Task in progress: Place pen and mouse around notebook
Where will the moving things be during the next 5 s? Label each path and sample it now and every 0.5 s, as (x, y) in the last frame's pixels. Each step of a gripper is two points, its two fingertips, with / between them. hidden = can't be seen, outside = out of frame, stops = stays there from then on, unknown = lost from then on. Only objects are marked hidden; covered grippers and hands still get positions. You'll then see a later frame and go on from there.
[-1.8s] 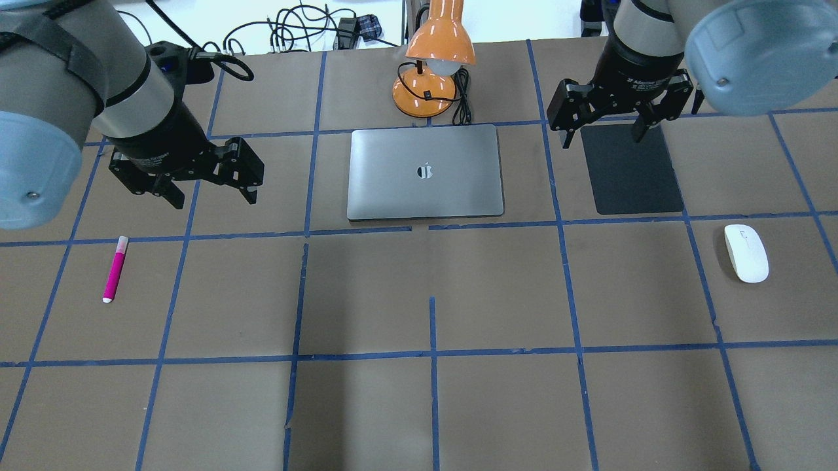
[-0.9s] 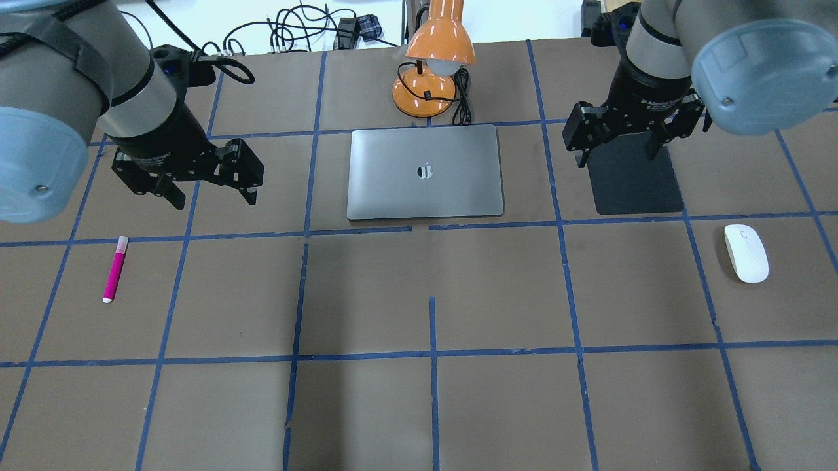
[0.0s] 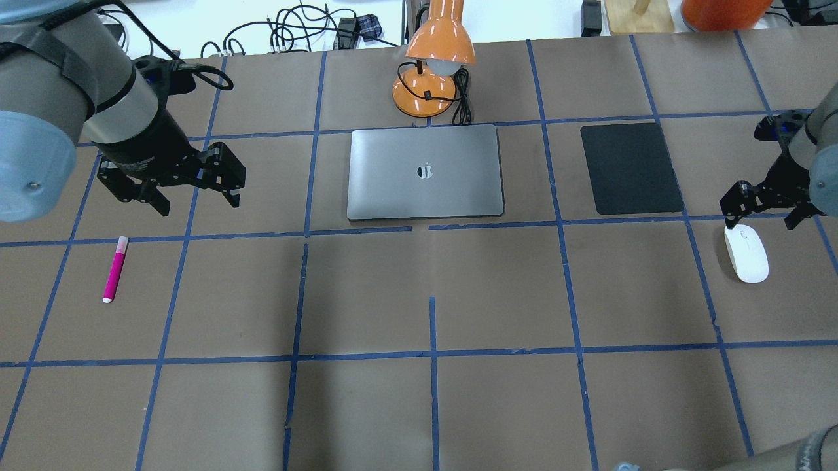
pink pen: (115, 270) (115, 270) (115, 270) (115, 270) (115, 270) (115, 270) (114, 270) (111, 267) (117, 248) (156, 216) (233, 203)
white computer mouse: (746, 253) (746, 253) (746, 253) (746, 253) (747, 241) (715, 198) (652, 155) (634, 160) stops
robot's left gripper: (169, 210)/(233, 203) (92, 218)/(152, 210) (66, 239)/(117, 233) (68, 255)/(113, 255) (74, 263)/(117, 265) (84, 264)/(126, 266) (94, 266)/(127, 268) (105, 267)/(119, 267) (110, 248)/(118, 248) (147, 213)/(155, 212) (235, 196)/(243, 193)
robot's right gripper: (730, 224)/(785, 225) (728, 241)/(781, 242) (723, 249)/(774, 250) (721, 253)/(769, 254) (728, 249)/(761, 250) (702, 195)/(735, 193) (628, 157)/(658, 155) (617, 165)/(646, 163) (613, 162)/(653, 159) (607, 140)/(655, 135) (571, 124)/(632, 115)

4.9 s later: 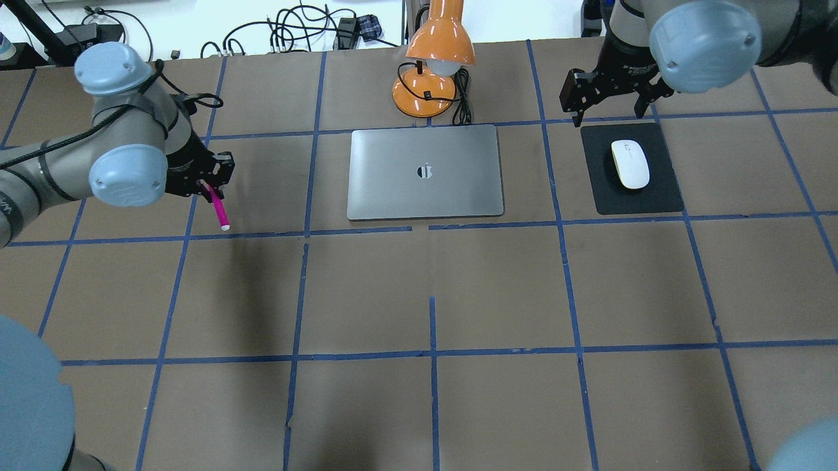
pink pen: (213, 200) (280, 208) (346, 216) (395, 234) (416, 250) (422, 254) stops
robot's left gripper: (212, 199)/(220, 196) (279, 195)/(286, 190) (343, 211)/(348, 204) (392, 237)/(395, 230) (413, 254)/(415, 247) (420, 259)/(422, 251) (422, 260)/(423, 253) (421, 269)/(425, 240) (394, 237)/(412, 202) (337, 193)/(373, 159) (269, 172)/(319, 150)
robot's right gripper: (578, 122)/(635, 114) (561, 132)/(624, 124) (560, 134)/(623, 127) (567, 133)/(631, 125) stops

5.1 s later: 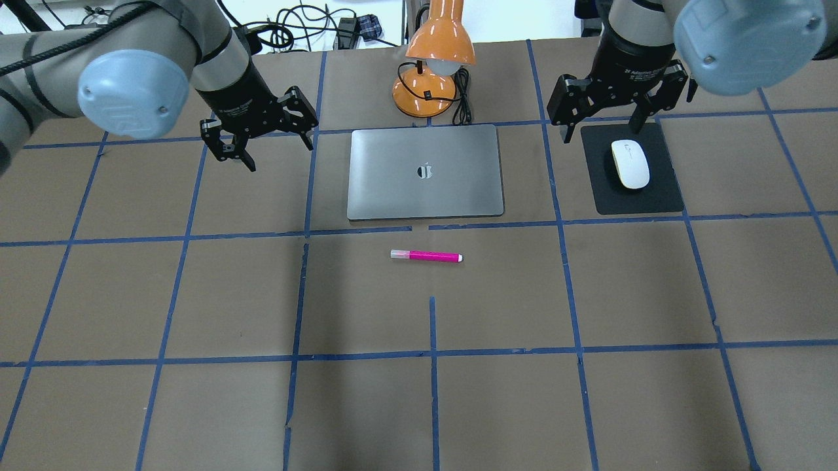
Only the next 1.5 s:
robot's left gripper: (256, 167)/(308, 148) (206, 165)/(264, 154) (175, 170)/(238, 164) (176, 173)/(240, 165)

